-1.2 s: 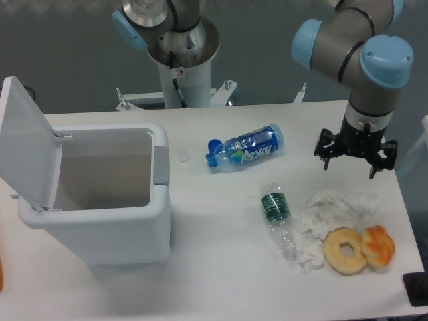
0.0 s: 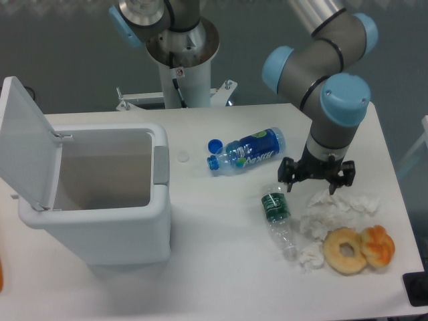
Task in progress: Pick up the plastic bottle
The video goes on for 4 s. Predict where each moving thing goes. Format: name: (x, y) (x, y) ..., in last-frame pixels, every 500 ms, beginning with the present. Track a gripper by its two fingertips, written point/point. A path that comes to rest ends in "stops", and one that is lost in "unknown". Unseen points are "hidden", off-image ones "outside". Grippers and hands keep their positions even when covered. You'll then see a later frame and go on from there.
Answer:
gripper: (330, 190)/(291, 188) (314, 223)/(277, 227) (302, 237)/(268, 243) (304, 242)/(272, 249) (300, 248)/(275, 255) (295, 250)/(280, 254) (295, 249)/(285, 252) (306, 251)/(296, 252) (335, 239)/(324, 237)

